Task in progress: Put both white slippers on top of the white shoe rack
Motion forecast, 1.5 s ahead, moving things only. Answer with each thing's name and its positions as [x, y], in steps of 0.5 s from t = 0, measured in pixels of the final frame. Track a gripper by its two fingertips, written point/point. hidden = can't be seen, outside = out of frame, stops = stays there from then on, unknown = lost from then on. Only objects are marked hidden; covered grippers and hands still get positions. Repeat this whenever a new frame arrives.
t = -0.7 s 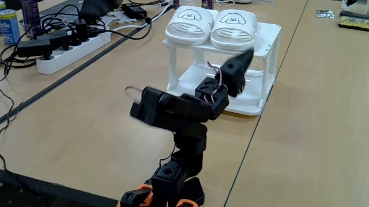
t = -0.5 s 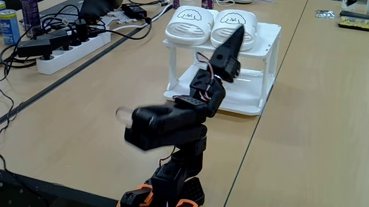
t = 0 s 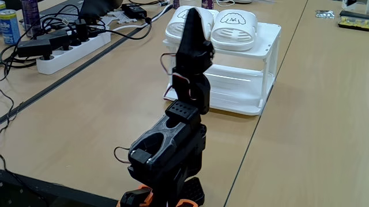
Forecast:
gripper: [194, 9]/[195, 9] [166, 37]/[166, 36] [171, 38]/[171, 37] [171, 38]/[171, 37]

